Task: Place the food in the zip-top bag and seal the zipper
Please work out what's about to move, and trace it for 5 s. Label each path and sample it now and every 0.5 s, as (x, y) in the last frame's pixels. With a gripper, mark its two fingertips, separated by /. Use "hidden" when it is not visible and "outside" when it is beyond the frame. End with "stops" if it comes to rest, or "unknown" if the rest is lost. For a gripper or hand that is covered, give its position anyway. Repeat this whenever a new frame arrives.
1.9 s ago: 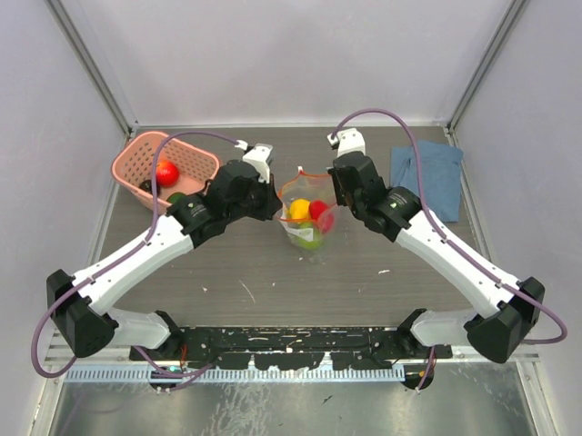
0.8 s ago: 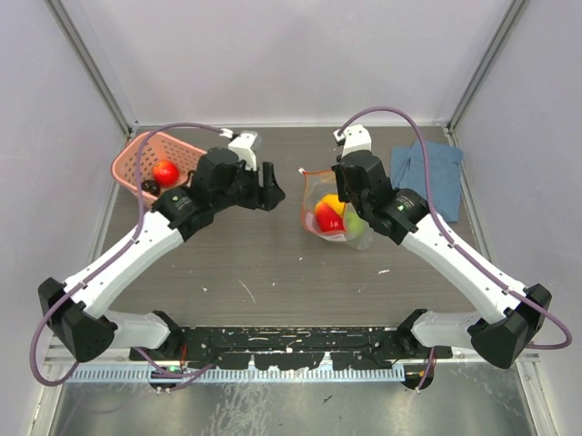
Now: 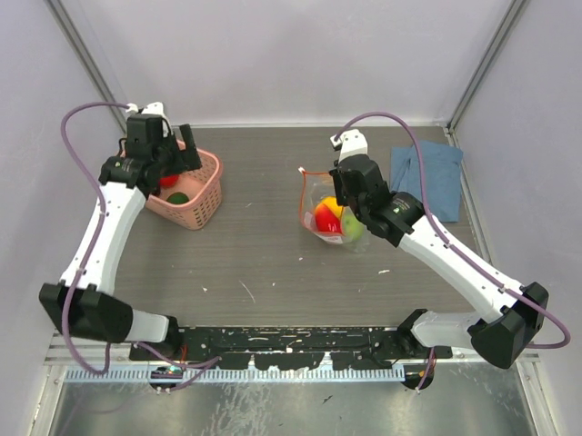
round red apple: (166, 174) (166, 174) (166, 174) (166, 174) (166, 174) (165, 173) (164, 172) (164, 172) (164, 172) (158, 163) (160, 154)
robot's left gripper: (166, 167)/(198, 159) (153, 174)/(183, 163) (151, 176)/(180, 165) (150, 177)/(178, 168) (155, 186)/(179, 178) (155, 176)/(170, 171) (146, 175)/(173, 166) (149, 180)/(177, 172) (149, 175)/(174, 167) (150, 173)/(170, 167) (145, 163)/(166, 154)

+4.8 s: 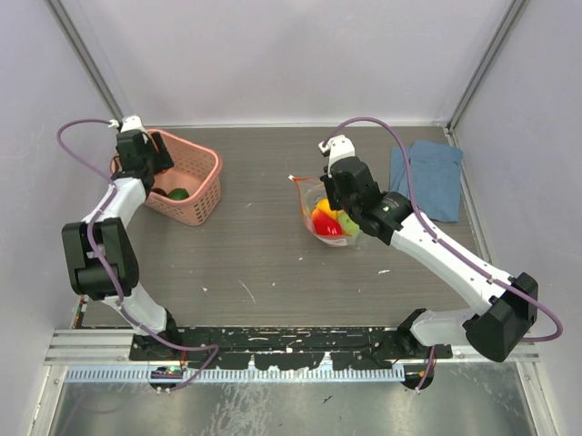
round red apple: (153, 154) (174, 154) (199, 157) (240, 171) (282, 185) (302, 198) (312, 203) (313, 200) (311, 201) stops
robot's left gripper: (145, 164)/(166, 157) (149, 159)/(169, 149) (189, 159)/(208, 152) (232, 171)/(250, 171) (277, 181)/(293, 188) (300, 195)/(318, 203) (300, 200)/(320, 209) (310, 195)/(331, 205) (299, 187)/(328, 199) (297, 188)/(327, 200) (284, 203)/(314, 214)

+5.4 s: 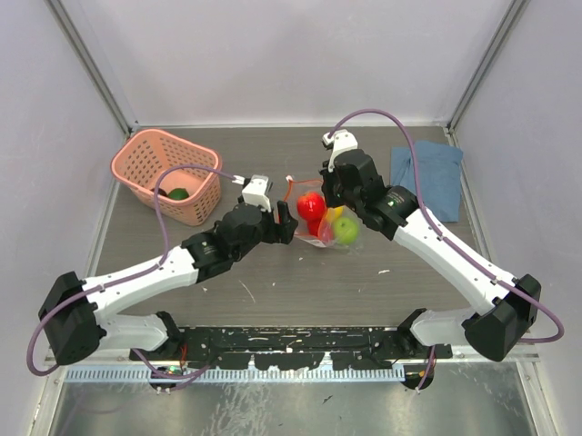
round red apple: (311, 205) (311, 206) (314, 214) (319, 216) (327, 212) (331, 210) stops
yellow lemon: (333, 214) (332, 214) hidden hidden (317, 213) stops
red mango: (318, 228) (318, 229) (308, 236) (307, 238) (315, 231) (321, 229) (324, 230) (323, 232) stops
light green apple: (345, 231) (344, 231) (329, 241) (326, 244) (336, 238) (342, 234) stops
robot's left gripper: (272, 216)/(295, 220) (292, 222)/(293, 222) (302, 214)/(303, 214) (295, 216)/(298, 217) (275, 207)/(290, 209) (220, 184)/(244, 184) (180, 173)/(207, 165) (161, 174)/(192, 169) (164, 192)/(194, 191) (172, 191)/(196, 190) (168, 196)/(193, 190)
robot's right gripper: (323, 188)/(324, 188) (325, 188)/(326, 187) (337, 185)/(338, 185) (339, 187)/(340, 187) stops

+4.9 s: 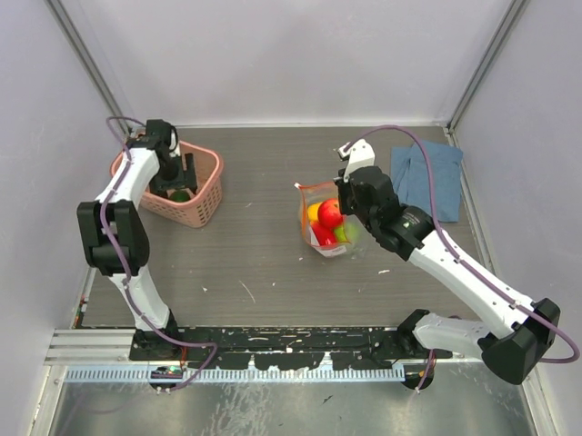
pink plastic basket: (169, 179) (167, 186) (166, 191) (166, 191) (166, 191) (166, 191) (166, 191) (166, 191) (166, 190) stops
dark green lime: (180, 199) (176, 206) (173, 212) (173, 212) (173, 212) hidden (175, 194) (174, 197) (174, 198) (177, 195) (178, 194)
robot's left gripper: (168, 197)/(194, 192) (168, 203)/(191, 185) (160, 213)/(184, 197) (165, 218)/(187, 204) (166, 221)/(188, 207) (170, 220)/(187, 210) (164, 212)/(183, 200) (158, 208)/(185, 195) (163, 207)/(190, 193) (163, 206)/(191, 194) (169, 204)/(192, 196)

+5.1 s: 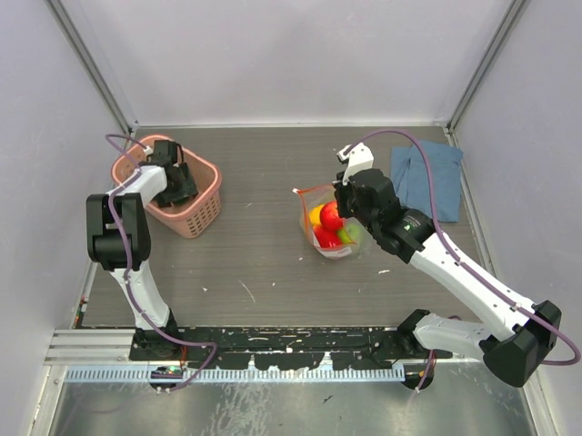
dark green lime: (178, 193) hidden hidden (180, 188) (180, 189) hidden hidden hidden (193, 170) (234, 177) (281, 188)
robot's left gripper: (171, 205)/(192, 197) (177, 202)/(187, 198) (167, 199)/(191, 189) (165, 198)/(189, 184) (165, 196)/(185, 179) (169, 200)/(184, 187) (168, 200)/(184, 188) (166, 186)/(184, 174) (180, 180)/(199, 170) (223, 181)/(243, 178) (282, 199)/(301, 206)
robot's right gripper: (337, 193)/(338, 193) (336, 194)/(337, 193) (336, 193)/(337, 193) (335, 194)/(336, 194) (335, 195)/(336, 194) (333, 196)/(334, 196) (332, 196)/(333, 196) (332, 196)/(333, 196) (331, 191)/(332, 190) (329, 188)/(330, 187) (327, 187)/(328, 187)

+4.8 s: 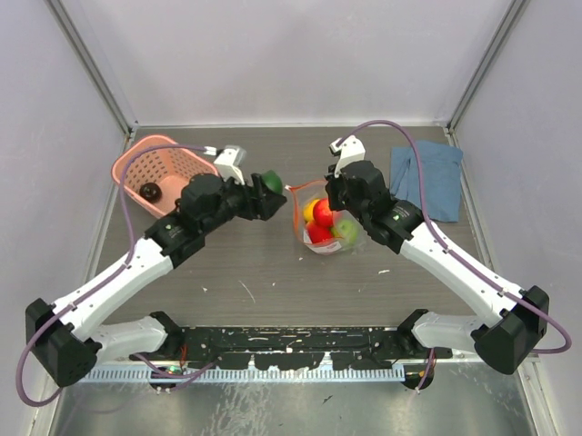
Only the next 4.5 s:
dark green lime: (270, 183) (304, 197) (315, 204) (321, 226) (324, 234) (329, 236) (329, 236) (325, 238) stops
red mango: (319, 233) (318, 232) (319, 232) (320, 232) (318, 232) (318, 232) (316, 231) (305, 230) stops
light green apple: (344, 233) (342, 231) (343, 230) (344, 226) (344, 226) (344, 226) (344, 227) (331, 235) (328, 238) (336, 237)
robot's left gripper: (264, 193)/(284, 197) (302, 204)/(321, 213) (306, 211)/(327, 218) (310, 221)/(334, 230) (305, 221)/(332, 232) (283, 220)/(310, 226) (291, 226)/(296, 226) (300, 211)/(301, 211) (294, 207)/(295, 207) (289, 207)/(295, 208)
robot's right gripper: (327, 187)/(328, 187) (324, 188)/(325, 187) (322, 190)/(323, 189) (325, 189)/(326, 189) (325, 190)/(325, 190) (322, 192)/(323, 192) (324, 192)/(325, 192) (340, 186)/(341, 186) (347, 187)/(348, 186) (342, 188)/(343, 188)

